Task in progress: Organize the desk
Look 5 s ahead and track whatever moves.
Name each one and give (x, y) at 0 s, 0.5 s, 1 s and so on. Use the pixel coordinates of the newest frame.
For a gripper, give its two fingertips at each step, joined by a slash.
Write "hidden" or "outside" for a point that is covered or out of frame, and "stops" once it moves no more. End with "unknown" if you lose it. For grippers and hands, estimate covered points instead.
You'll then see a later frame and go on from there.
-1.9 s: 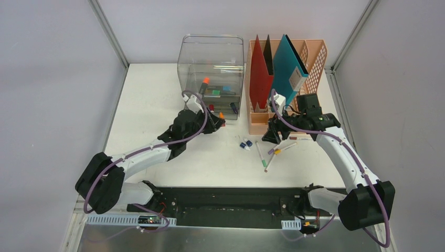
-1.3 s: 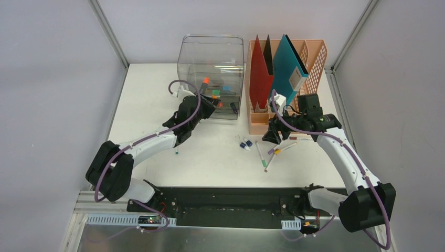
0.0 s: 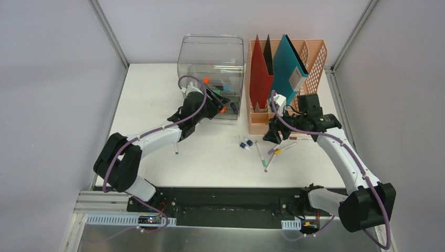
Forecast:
robot's left gripper: (222, 107)/(229, 100) (235, 119)/(242, 119) (240, 135)/(249, 141) (244, 137)/(249, 148) (244, 141)/(248, 151) (245, 142)/(248, 150) (246, 144)/(247, 147) (239, 151)/(240, 154) (228, 142)/(230, 145) (220, 117)/(222, 120) (220, 103)/(222, 107)

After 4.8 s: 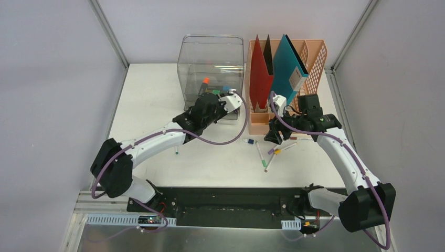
robot's left gripper: (220, 103)/(223, 106) (220, 102)/(221, 106) (217, 98)/(221, 106) (214, 99)/(226, 113) (207, 123)/(223, 134) (211, 129)/(227, 137) (214, 137)/(228, 144) (205, 135)/(221, 140) (203, 136)/(219, 140) (202, 137)/(218, 141) (200, 139)/(216, 143)
robot's right gripper: (265, 138)/(270, 130) (265, 138)/(270, 130) (265, 138)/(270, 130) (265, 138)/(270, 130) (264, 139)/(270, 130) (263, 142)/(267, 133) (250, 147)/(252, 137) (242, 147)/(246, 136) (246, 145)/(250, 136) (247, 144)/(250, 139) (248, 143)/(248, 142)

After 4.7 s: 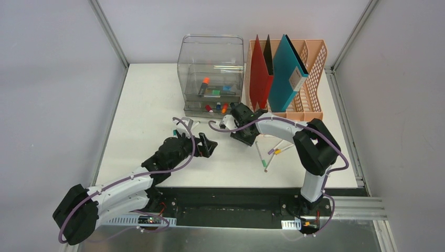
robot's left gripper: (201, 138)/(217, 142) (200, 139)/(215, 143) (198, 136)/(213, 140) (197, 137)/(212, 140) (195, 138)/(211, 140) (195, 138)/(211, 140) (196, 139)/(212, 141) (201, 140)/(216, 142) (207, 135)/(220, 135) (212, 129)/(214, 129) (213, 123)/(213, 123)
robot's right gripper: (247, 144)/(249, 139) (247, 148)/(247, 147) (243, 139)/(243, 138) (234, 109)/(235, 108) (229, 104)/(230, 103) (229, 106)/(231, 97) (230, 117)/(233, 107) (255, 128)/(258, 119) (265, 128)/(269, 119) stops

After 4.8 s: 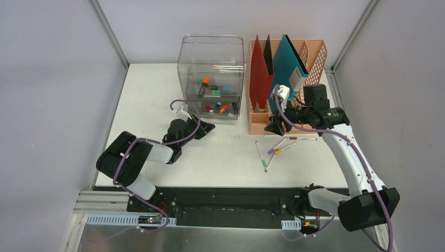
blue binder clip: (228, 113) (228, 113) (229, 107) (231, 103) hidden hidden hidden hidden hidden hidden hidden
clear plastic drawer: (212, 104) (212, 104) (213, 98) (213, 95) stops
clear plastic drawer: (213, 101) (213, 101) (213, 100) (213, 100) (213, 99) (213, 98) (213, 98) (211, 106) (210, 109) stops
robot's left gripper: (214, 125)/(214, 125) (214, 116)/(214, 116) (211, 111)/(213, 108) (212, 110)/(215, 103) (213, 109)/(215, 104) (211, 108)/(212, 105) (211, 104)/(211, 104) (207, 114)/(207, 113) (205, 127)/(207, 122) (199, 119)/(207, 118) (176, 128)/(192, 127)

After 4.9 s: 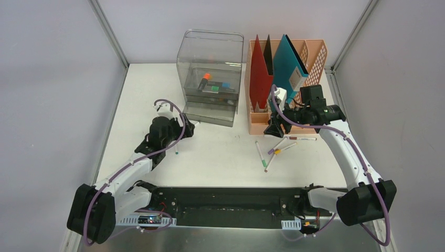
green-capped white marker: (190, 129) (190, 129) (192, 131) (193, 132) (194, 134) (195, 137) (197, 137) (202, 128) (206, 113) (209, 108) hidden
robot's left gripper: (178, 127)/(193, 125) (185, 127)/(200, 128) (190, 129)/(200, 129) (192, 130)/(195, 131) (193, 135)/(195, 135) (196, 137)/(197, 137) (195, 140)/(195, 140) (202, 127)/(202, 127) (206, 113)/(206, 112) (207, 106)/(208, 103) (210, 107)/(213, 98)

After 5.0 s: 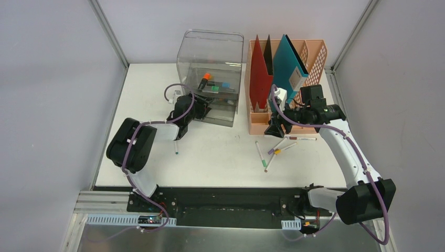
teal-capped white marker: (176, 142) (176, 142) (176, 142) (176, 142) (176, 142) (177, 141) (180, 141) (187, 139) (199, 129) (207, 119) (209, 114)
robot's left gripper: (210, 107)/(213, 98) (210, 108)/(217, 102) (202, 117)/(214, 115) (177, 133)/(194, 127) (167, 139)/(186, 132) (174, 142)/(181, 139) (178, 139)/(179, 139) (185, 138)/(186, 138) (202, 129)/(203, 129) (208, 114)/(208, 113) (207, 111)/(207, 109)

